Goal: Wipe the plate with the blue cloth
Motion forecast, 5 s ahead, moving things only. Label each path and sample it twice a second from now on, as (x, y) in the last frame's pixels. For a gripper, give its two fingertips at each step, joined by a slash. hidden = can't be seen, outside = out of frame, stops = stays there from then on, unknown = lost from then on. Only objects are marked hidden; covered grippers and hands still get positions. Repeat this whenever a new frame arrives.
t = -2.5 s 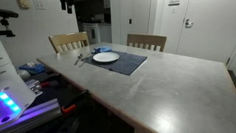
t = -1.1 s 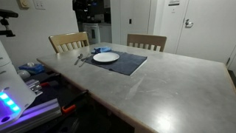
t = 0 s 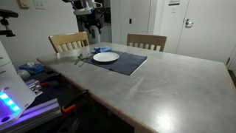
blue cloth: (102, 50) (102, 50) (102, 50) (102, 50) (102, 50) (102, 50) (103, 49) (104, 48) (103, 45) (103, 41) (105, 39)
gripper: (100, 34)/(91, 34) (101, 39)/(94, 38) (102, 44)/(96, 44) (104, 43)/(98, 42) (104, 48)/(98, 46) (103, 49)/(97, 48) (102, 50)/(99, 49) (103, 48)/(103, 47) (102, 40)/(101, 40) (103, 39)/(103, 39) (106, 36)/(105, 36)

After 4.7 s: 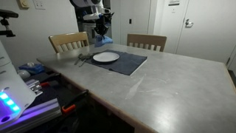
blue cloth: (103, 40) (107, 38) (106, 40) (107, 45) (108, 50) (108, 53) (116, 53) (112, 54) (106, 55) (100, 54) (106, 53)
gripper: (103, 39)/(103, 39) (107, 36)/(106, 36) (105, 37)/(105, 37) (107, 46)/(106, 46) (107, 49)/(107, 49) (108, 52)/(107, 52) (116, 51)/(116, 51) (110, 54)/(109, 54) (106, 55)/(105, 55) (99, 53)/(98, 53) (105, 52)/(105, 51)

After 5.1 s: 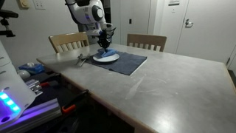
blue cloth: (107, 53) (112, 54) (109, 56) (104, 57) (107, 55) (111, 56) (108, 56) (106, 55) (108, 55) (105, 56) (105, 51)
gripper: (106, 52)/(106, 52) (111, 54)/(111, 54) (109, 57)/(108, 57) (103, 57)/(102, 57) (106, 54)/(105, 54) (111, 56)/(111, 56) (105, 57)/(104, 57) (105, 54)/(105, 54) (110, 56)/(109, 56) (104, 57)/(104, 57) (105, 49)/(104, 49)

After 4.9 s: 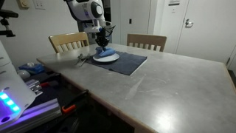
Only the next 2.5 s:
blue cloth: (105, 52) (106, 42) (104, 44) (105, 49) stops
gripper: (104, 51)/(103, 51) (105, 40)/(105, 40) (104, 43)/(103, 43) (104, 48)/(103, 48) (105, 50)/(103, 49) (108, 42)/(101, 41)

